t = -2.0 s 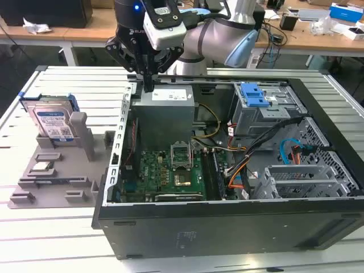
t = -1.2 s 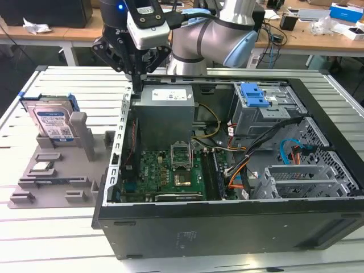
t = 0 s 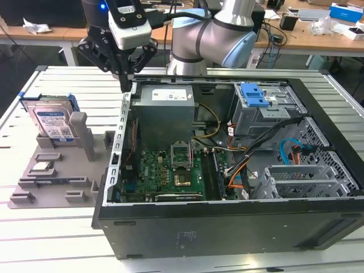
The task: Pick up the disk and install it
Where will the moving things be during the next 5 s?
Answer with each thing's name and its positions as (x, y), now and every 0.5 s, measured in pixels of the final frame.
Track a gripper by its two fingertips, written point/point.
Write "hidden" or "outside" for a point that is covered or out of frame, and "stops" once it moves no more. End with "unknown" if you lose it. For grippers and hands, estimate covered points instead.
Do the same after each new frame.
black two-finger robot gripper: (124, 92)/(129, 92) (119, 92)/(124, 92) (115, 92)/(119, 92) (107, 92)/(111, 92) (98, 92)/(102, 92) (90, 92)/(95, 92) (84, 92)/(88, 92) (80, 92)/(84, 92) (73, 92)/(78, 92) (65, 92)/(70, 92) (58, 92)/(63, 92)

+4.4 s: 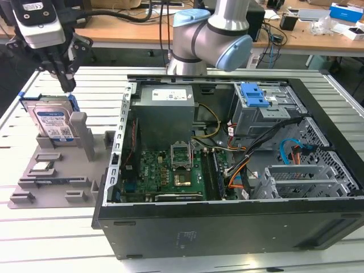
black two-finger robot gripper: (67, 92)/(71, 92) (59, 92)/(64, 92) (53, 92)/(57, 92) (46, 92)/(51, 92) (40, 92)/(44, 92) (33, 92)/(38, 92) (27, 92)/(31, 92) (20, 93)/(24, 92) (14, 93)/(18, 92) (9, 93)/(13, 92) (5, 93)/(9, 92)

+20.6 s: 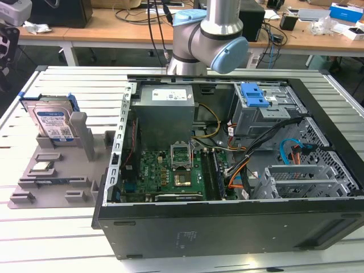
black two-finger robot gripper: (5, 93)/(7, 90) (5, 93)/(7, 90) (5, 93)/(7, 90) (5, 93)/(7, 90) (5, 93)/(6, 90) (5, 93)/(6, 90) (5, 93)/(5, 90) (5, 93)/(5, 90) (4, 94)/(6, 89) (3, 97)/(7, 86) (0, 102)/(9, 83)

